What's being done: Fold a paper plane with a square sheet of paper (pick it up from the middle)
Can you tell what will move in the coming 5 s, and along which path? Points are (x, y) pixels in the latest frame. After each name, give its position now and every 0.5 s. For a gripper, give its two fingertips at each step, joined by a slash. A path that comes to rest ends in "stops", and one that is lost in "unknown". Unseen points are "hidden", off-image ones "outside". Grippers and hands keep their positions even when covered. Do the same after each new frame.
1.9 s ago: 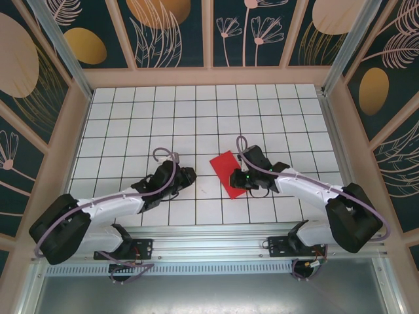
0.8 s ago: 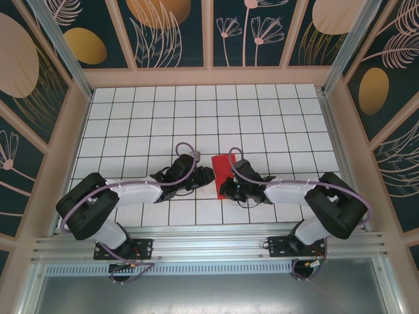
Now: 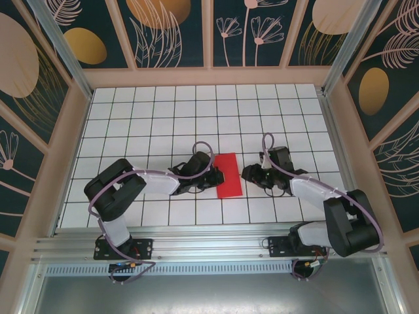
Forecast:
robot's left gripper: (223, 179)/(223, 179) (222, 179)/(223, 179) (222, 180)/(223, 179) (215, 180)/(222, 181) (226, 190)/(236, 197) (228, 188)/(237, 196) (232, 187)/(232, 188) (231, 189)/(231, 189) (232, 189)/(232, 189) (232, 190)/(232, 190) (231, 186)/(231, 186)
robot's right gripper: (242, 175)/(248, 178) (235, 177)/(241, 180) (234, 176)/(238, 178) (236, 179)/(236, 179) (234, 176)/(235, 176) (234, 176)/(234, 176) (234, 177)/(235, 177) (234, 176)/(236, 177) (238, 168)/(242, 171) (232, 166)/(233, 166) (230, 169)/(231, 169)

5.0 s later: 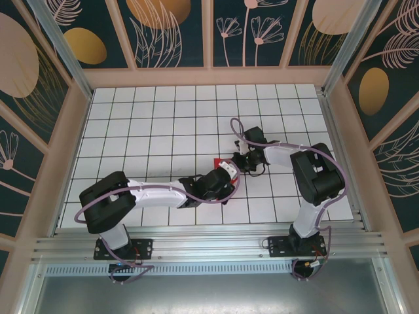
robot's left gripper: (231, 186)/(231, 186) (230, 184)/(230, 184) (225, 184)/(225, 184) (224, 183)/(224, 183) (221, 185)/(221, 185) stops
robot's right gripper: (230, 169)/(231, 169) (229, 169)/(230, 169) (229, 169)/(230, 170) (228, 170)/(230, 170) (228, 169)/(229, 169) (228, 170)/(229, 170) (228, 170)/(229, 170) (228, 170)/(229, 170) (232, 159)/(236, 160) (233, 179)/(234, 179) (229, 179)/(230, 179)

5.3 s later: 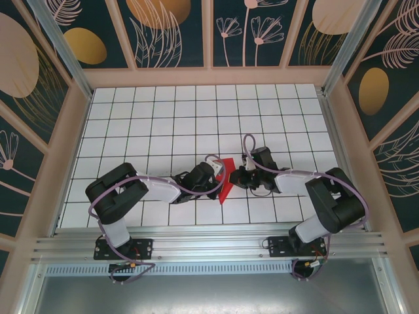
robot's right gripper: (229, 180)/(230, 181) (229, 181)/(230, 182) (229, 183)/(230, 183) (232, 176)/(233, 177) (233, 178)/(234, 178) (233, 175)/(234, 176) (232, 172)/(233, 173) (228, 179)/(229, 179) (229, 183)/(229, 184) (227, 182)/(228, 183) (226, 188)/(227, 188)

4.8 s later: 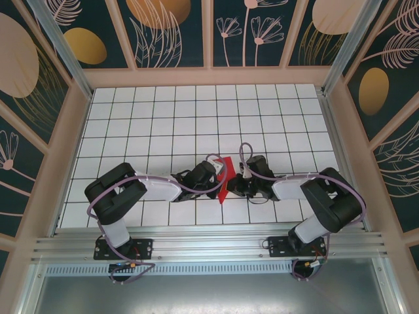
robot's right gripper: (226, 188)/(227, 188) (226, 188)/(227, 189) (224, 191)/(225, 192) (222, 193)/(224, 193) (222, 194)/(223, 194) (221, 198)/(222, 198) (221, 197)/(222, 197) (220, 200)/(221, 200) (219, 200)/(220, 201) (219, 200)/(220, 201) (225, 194)/(226, 194)

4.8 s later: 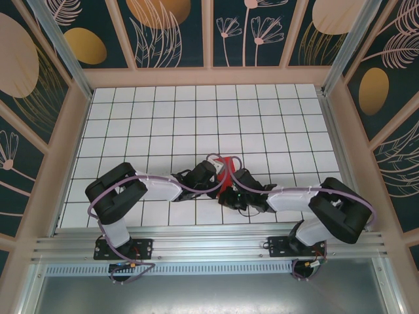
robot's left gripper: (219, 184)/(219, 184) (217, 171)/(223, 173) (226, 180)/(226, 180) (221, 185)/(221, 185) stops
robot's right gripper: (220, 201)/(221, 201) (238, 178)/(240, 179) (233, 182)/(235, 183) (228, 179)/(229, 180) (229, 180)/(230, 180) (230, 175)/(231, 176) (234, 177)/(235, 177) (235, 177)/(236, 177) (228, 184)/(229, 185) (227, 191)/(228, 191) (221, 194)/(222, 194)

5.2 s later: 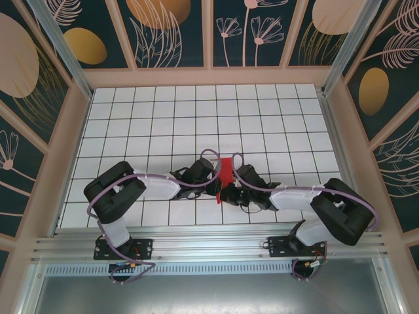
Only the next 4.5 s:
robot's left gripper: (220, 186)/(220, 186) (220, 186)/(220, 186) (220, 186)/(220, 186) (221, 180)/(221, 180) (219, 181)/(219, 181) (218, 181)/(218, 181) (211, 182)/(215, 183) (212, 191)/(218, 193) (214, 188)/(221, 191) (215, 188)/(220, 190)
robot's right gripper: (220, 197)/(221, 197) (220, 199)/(221, 199) (219, 200)/(221, 200) (238, 176)/(242, 179) (233, 178)/(238, 181) (227, 176)/(231, 178) (224, 181)/(224, 182) stops

